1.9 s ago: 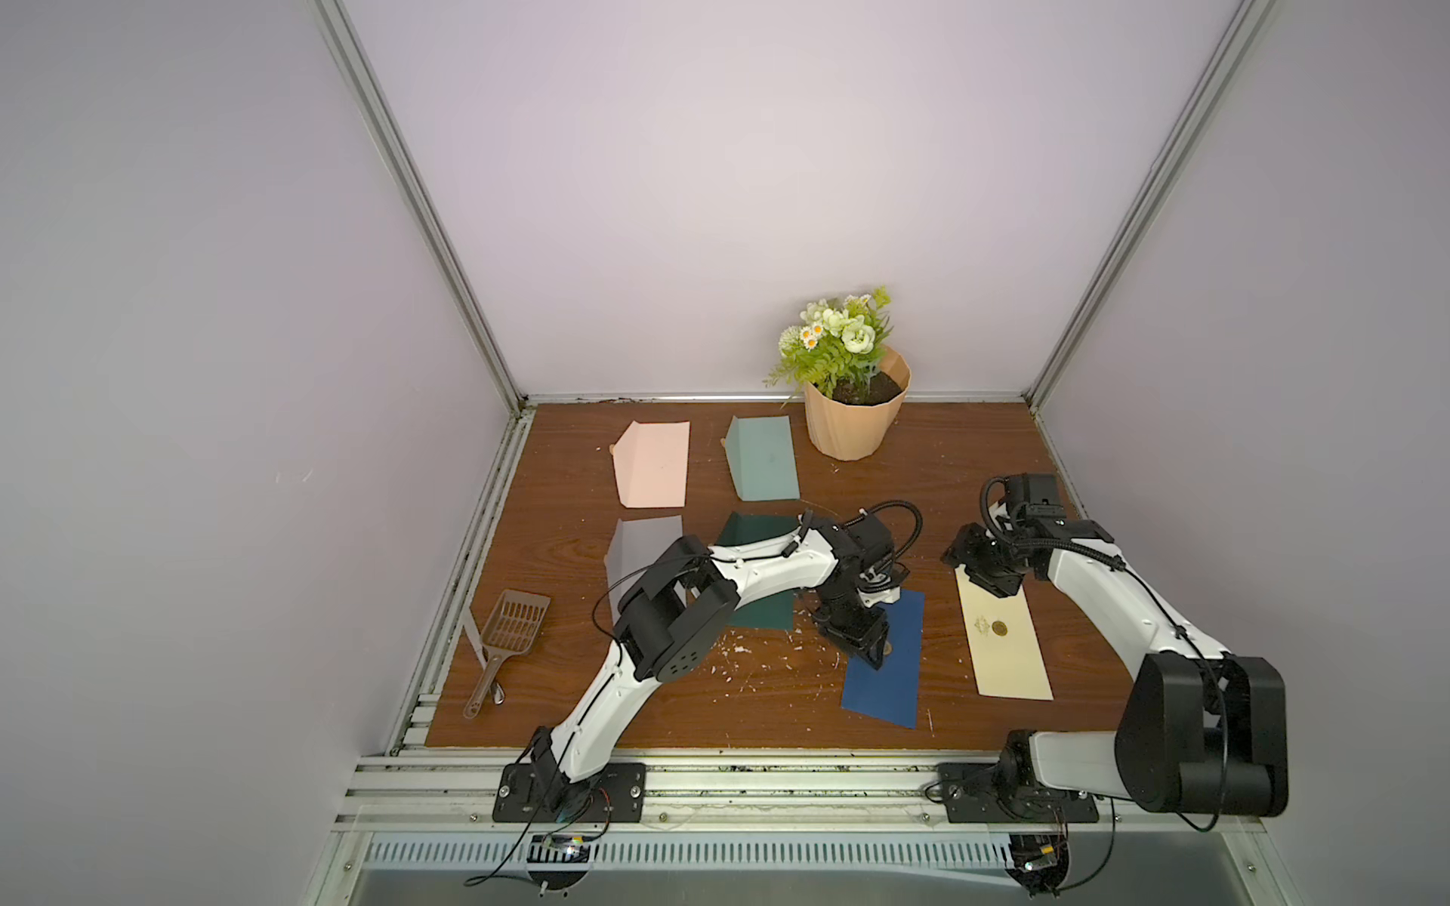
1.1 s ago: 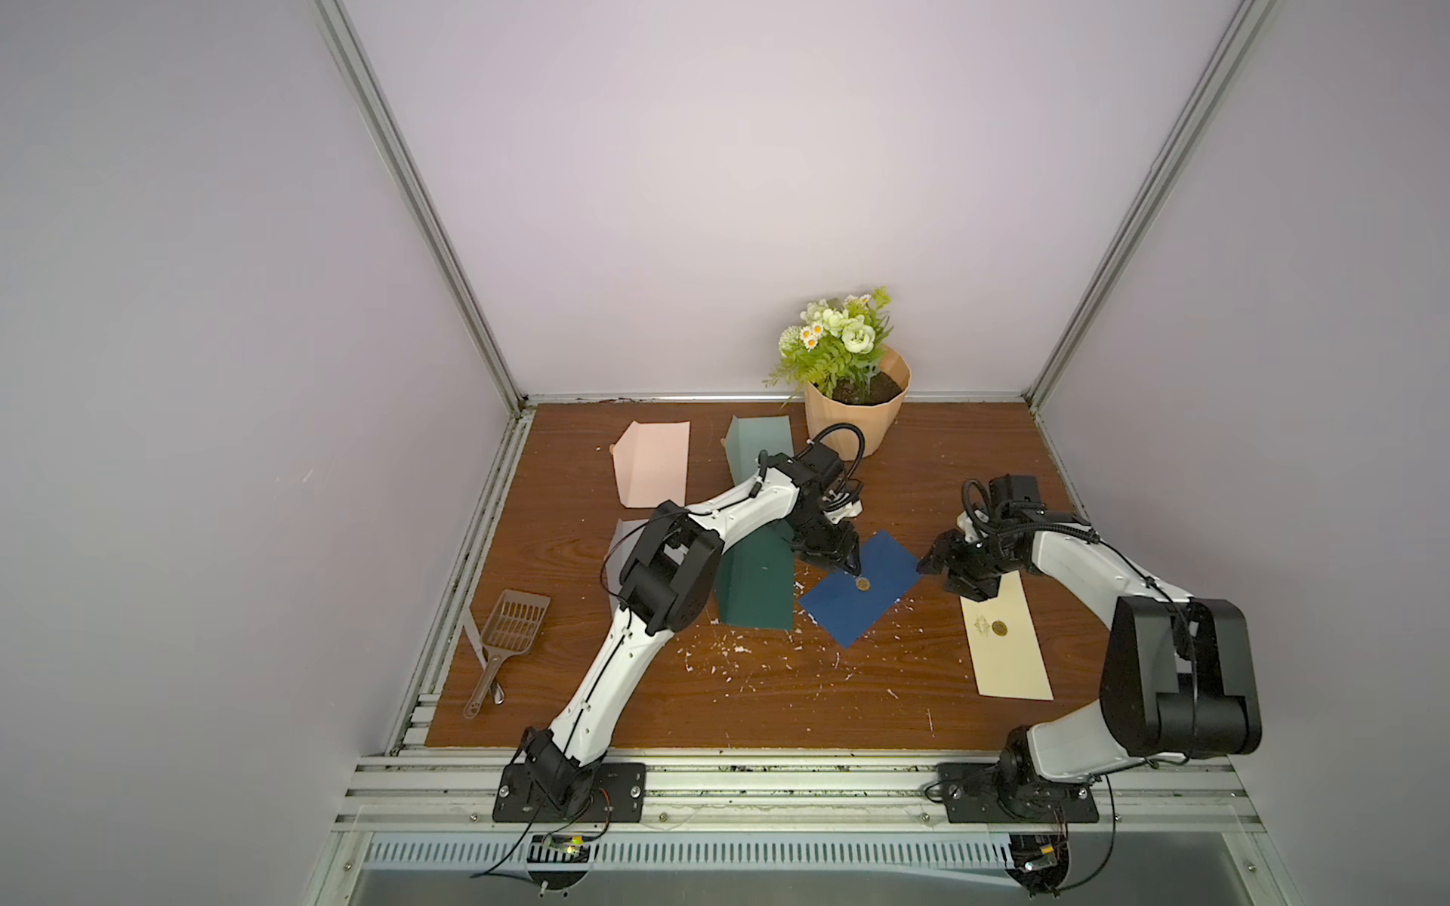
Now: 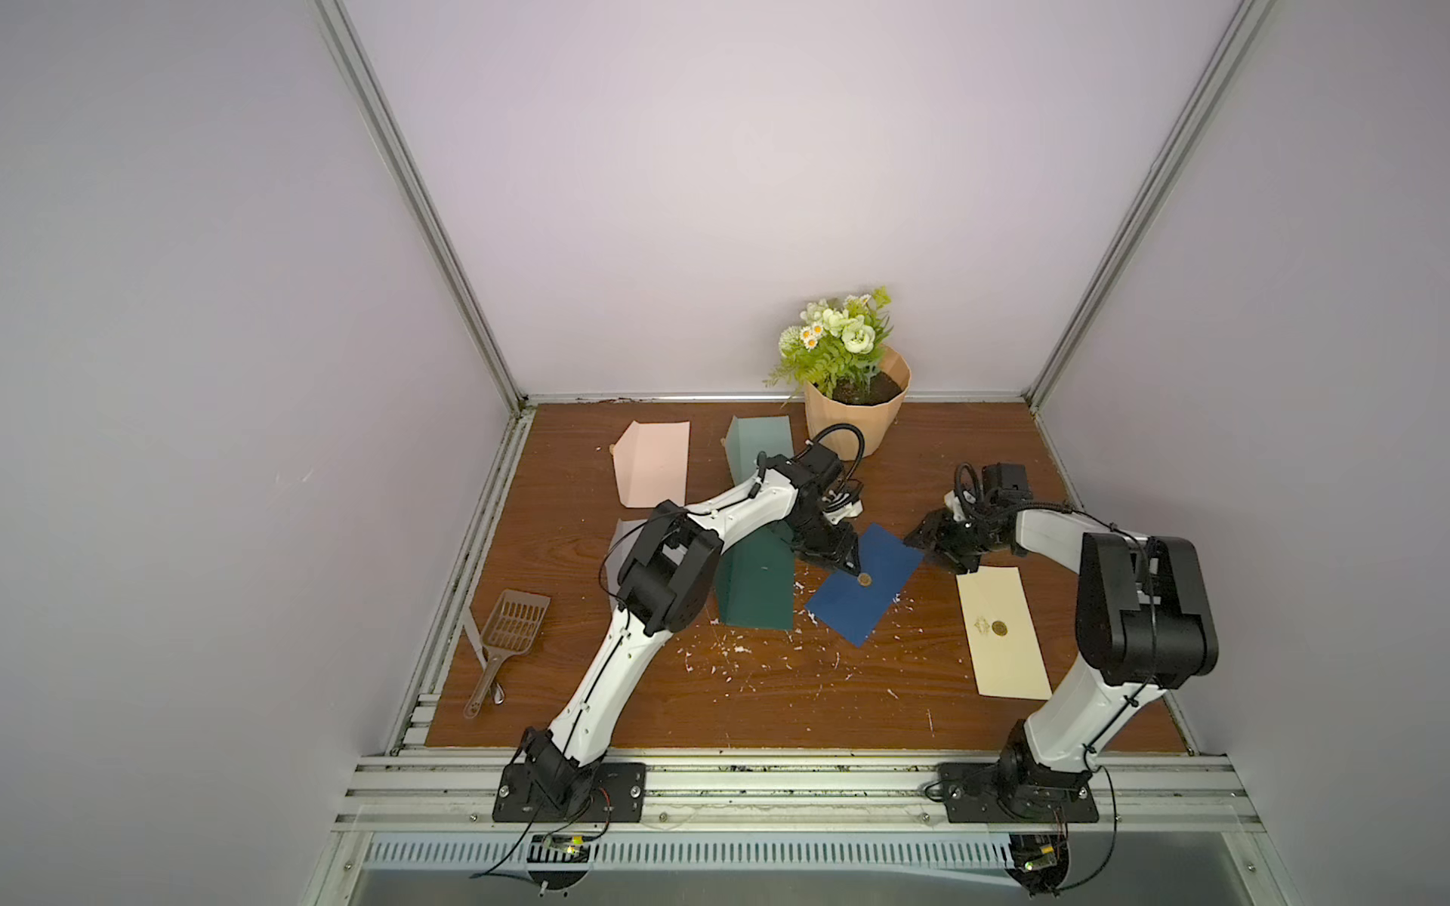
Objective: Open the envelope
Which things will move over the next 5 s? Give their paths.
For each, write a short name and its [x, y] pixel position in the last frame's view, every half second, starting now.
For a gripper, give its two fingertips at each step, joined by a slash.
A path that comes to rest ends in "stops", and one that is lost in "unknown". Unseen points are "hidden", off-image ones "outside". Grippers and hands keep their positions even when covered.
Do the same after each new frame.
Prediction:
blue envelope: [866, 582] [866, 578] [871, 566] [877, 555] [886, 493] [863, 461] [843, 448] [827, 448] [811, 446] stops
robot's left gripper: [841, 574]/[861, 578] [843, 577]/[863, 580] [847, 577]/[866, 580] [853, 573]/[871, 575] [828, 506]/[851, 508] [821, 425]/[834, 428] [814, 435]/[822, 439] [791, 430]/[800, 433] [802, 437]/[802, 437] [792, 445]/[792, 445] [786, 438]/[788, 441]
robot's right gripper: [907, 539]/[927, 554] [891, 534]/[905, 550] [870, 542]/[879, 553] [875, 546]/[876, 547] [887, 465]/[888, 466] [872, 439]/[872, 440] [844, 429]/[844, 429] [831, 430]/[831, 430] [813, 428]/[813, 428] [810, 419]/[810, 421] [811, 414]/[811, 414]

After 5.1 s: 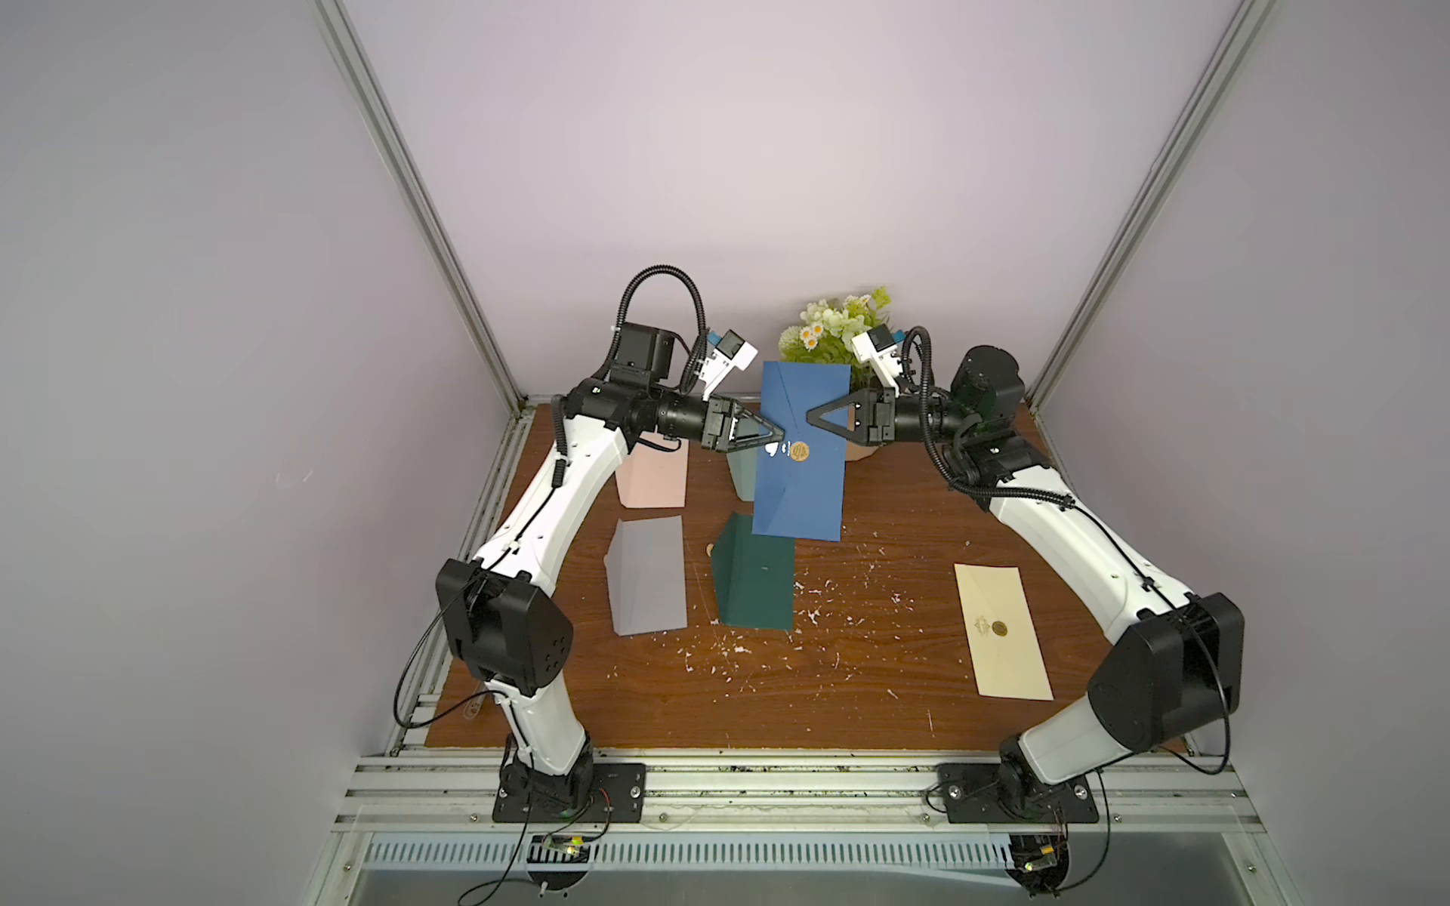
blue envelope: [802, 451] [802, 422] [780, 417] [775, 413] [775, 412] [771, 418] [766, 424] [765, 424] [768, 415] stops
robot's left gripper: [778, 434]/[783, 437] [691, 406]/[719, 411] [673, 416]/[713, 426] [729, 429]/[770, 449] [703, 434]/[748, 451] [690, 432]/[737, 447] [676, 431]/[727, 443] [678, 445]/[731, 462] [708, 453]/[758, 476] [700, 442]/[752, 460] [672, 430]/[728, 439]
robot's right gripper: [811, 414]/[811, 414] [813, 388]/[814, 388] [785, 382]/[785, 382] [777, 371]/[778, 371] [776, 374]/[777, 374] [769, 376]/[770, 376] [765, 387]/[765, 387] [769, 387]/[769, 387] [772, 368]/[773, 368] stops

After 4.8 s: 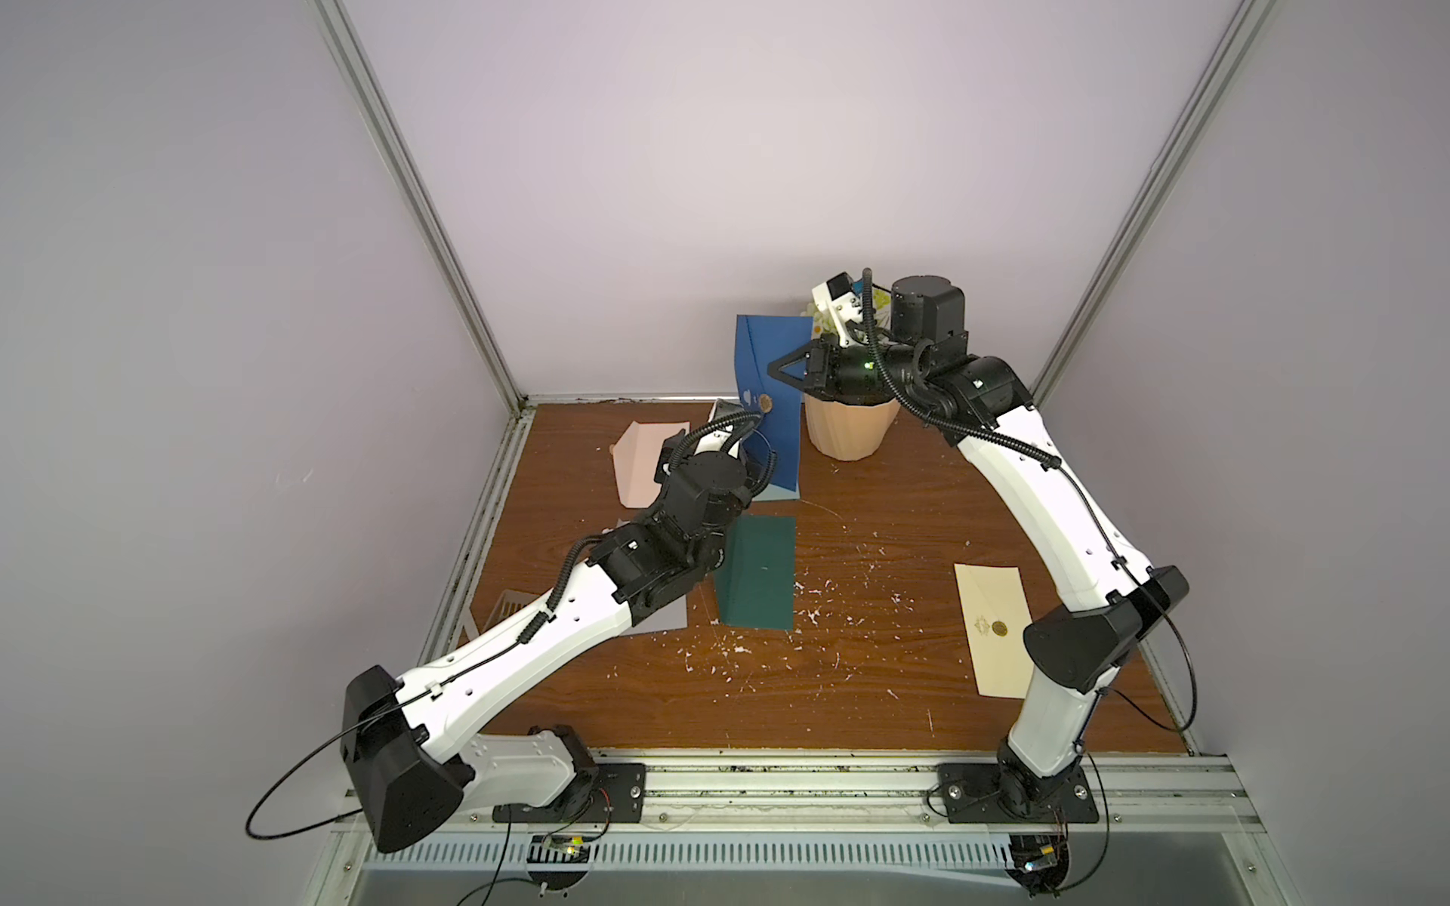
robot's left gripper: [686, 435]/[740, 448] [670, 429]/[726, 436] [699, 427]/[755, 445] [712, 433]/[764, 454] [733, 431]/[785, 455] [706, 422]/[759, 436] [693, 417]/[748, 428] [677, 415]/[735, 424] [680, 423]/[738, 436] [674, 419]/[731, 429] [698, 429]/[752, 446]

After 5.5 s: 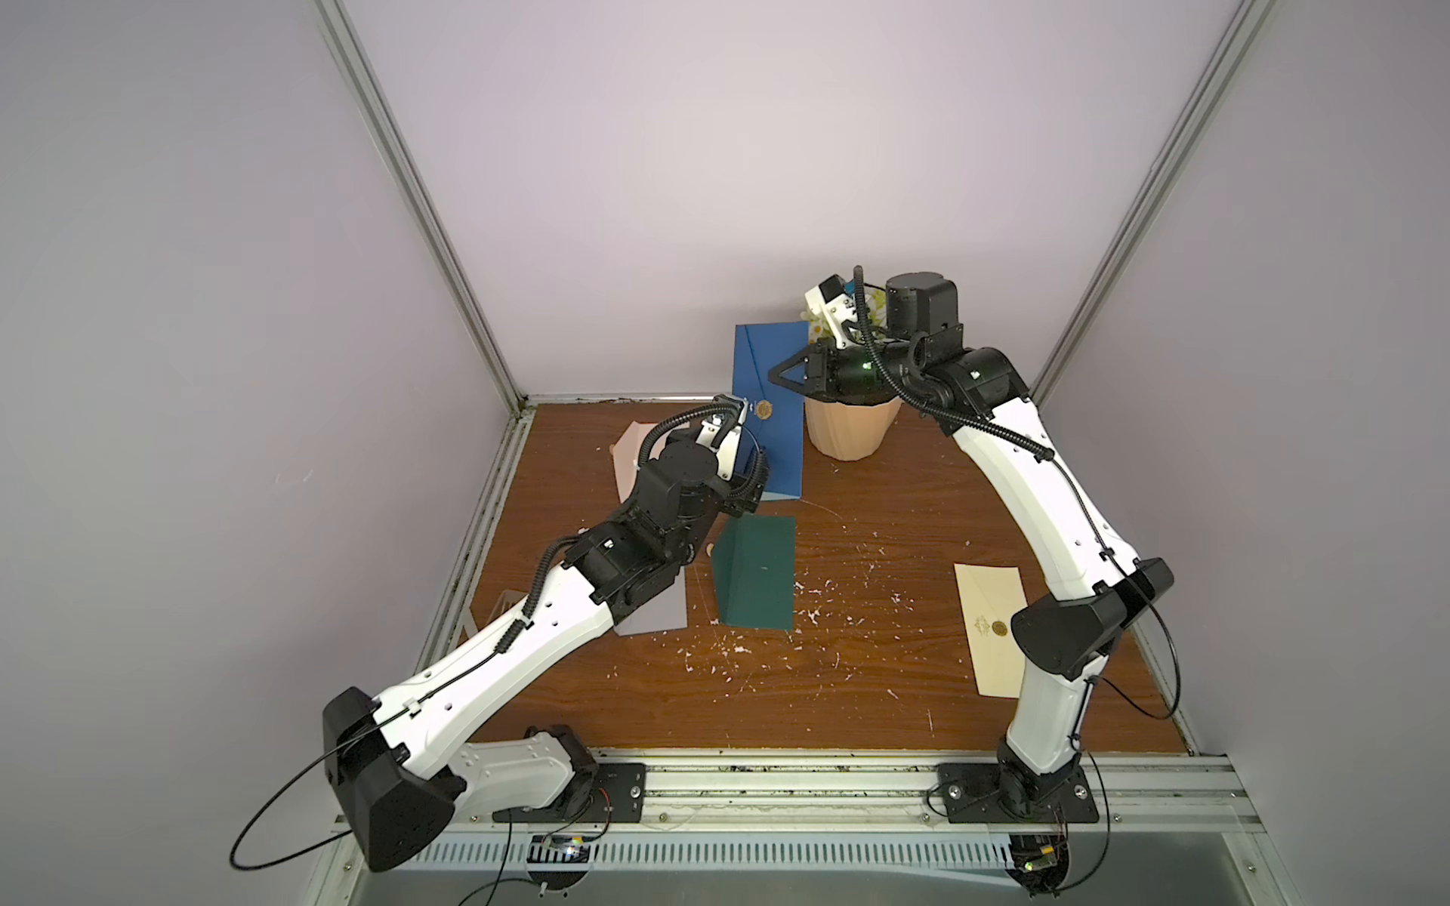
blue envelope: [768, 410] [767, 411] [766, 412] [766, 411] [767, 407] [768, 403] [759, 411] [750, 419] [736, 417] [735, 418] [748, 431]
robot's left gripper: [709, 431]/[762, 451] [697, 429]/[752, 442] [672, 425]/[730, 432] [681, 428]/[739, 440] [705, 432]/[761, 451] [694, 437]/[749, 451] [674, 429]/[731, 437] [629, 427]/[691, 425] [618, 440]/[680, 434] [618, 425]/[681, 423] [641, 414]/[700, 417]
robot's right gripper: [770, 371]/[770, 372] [768, 368]/[769, 368] [769, 369]/[770, 370] [768, 375]/[769, 375] [767, 373]/[768, 373] [768, 368]/[769, 368] [768, 370]/[769, 370] [763, 384]/[763, 385] [745, 379]/[745, 379] [748, 387]/[748, 388] [734, 392]/[734, 392]

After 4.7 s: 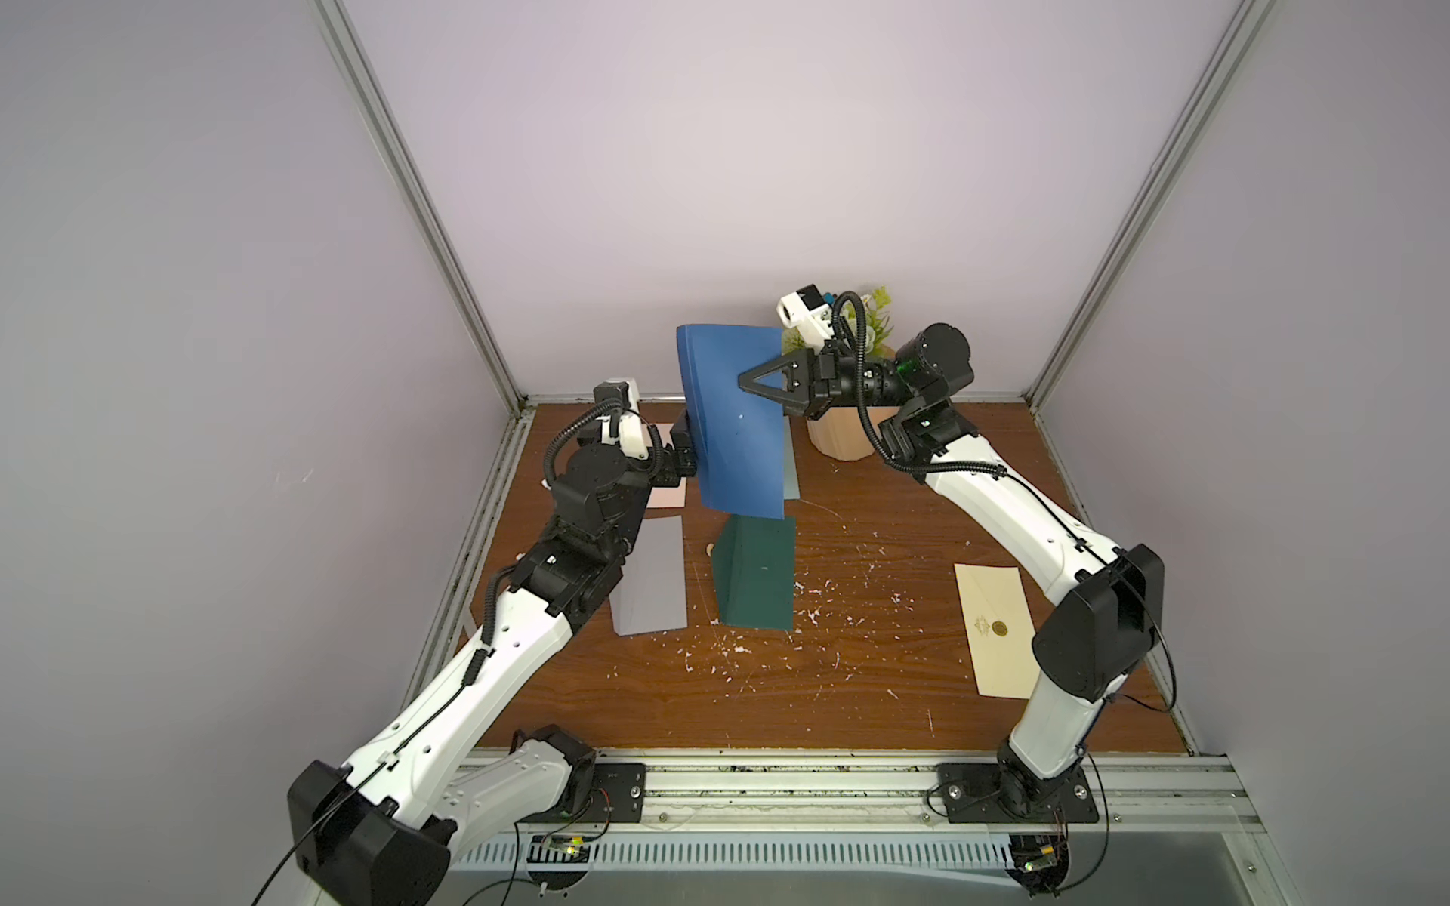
blue envelope: [734, 419] [758, 439] [784, 460] [820, 481] [855, 503] [877, 518] stops
robot's left gripper: [628, 415]/[690, 415] [627, 416]/[688, 417] [578, 428]/[646, 424] [577, 431]/[646, 429] [568, 430]/[639, 426] [563, 439]/[634, 434] [578, 439]/[648, 436] [661, 438]/[718, 447] [852, 468]/[880, 481] [905, 540]/[930, 547] [903, 555]/[930, 563]
robot's right gripper: [743, 383]/[743, 383] [741, 395]/[741, 396] [811, 430]/[812, 430] [857, 520]/[858, 520] [879, 508]/[879, 508] [897, 493]/[913, 499] [906, 466]/[934, 474] [894, 497]/[923, 505] [961, 549]/[992, 564] [1006, 594]/[1036, 620] [998, 621]/[1026, 645]

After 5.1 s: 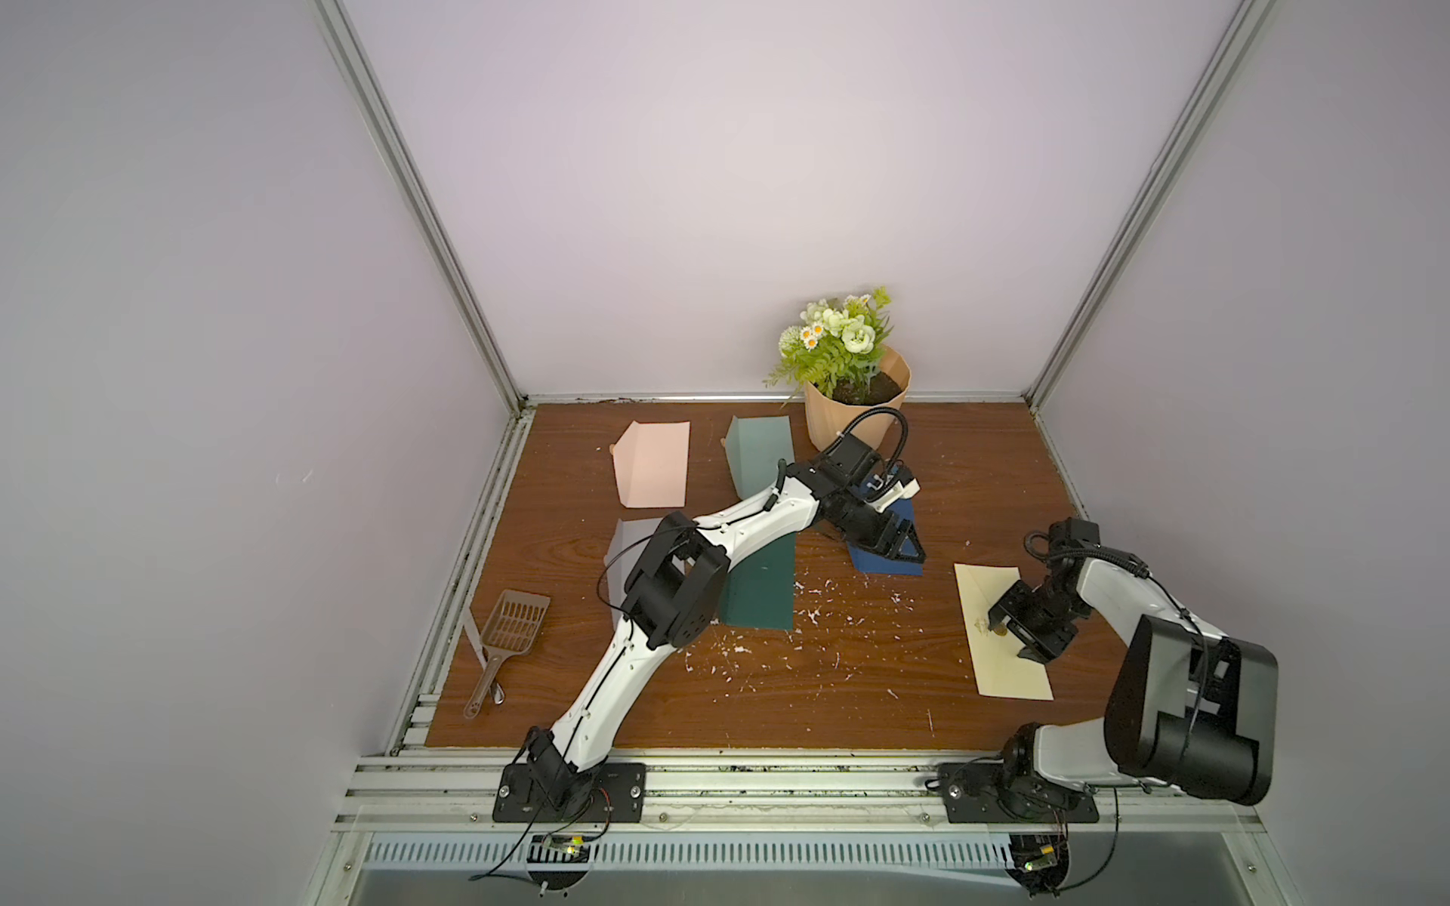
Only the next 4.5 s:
cream envelope: [1001, 632] [982, 631] [958, 636] [941, 646] [909, 647] [882, 642] stops
robot's left gripper: [901, 553]/[927, 561] [856, 515]/[884, 522] [838, 506]/[865, 513] [836, 509]/[864, 515] [830, 518]/[857, 525] [821, 524]/[848, 532] [825, 558]/[845, 566] [851, 601]/[871, 611] [846, 624]/[866, 633] [847, 625]/[866, 634]
robot's right gripper: [995, 624]/[1023, 648] [968, 631]/[996, 652] [938, 648]/[966, 668] [904, 655]/[932, 671] [859, 654]/[887, 665] [814, 638]/[843, 645] [870, 633]/[896, 652] [905, 666]/[927, 692] [921, 665]/[942, 693] [941, 669]/[963, 697]

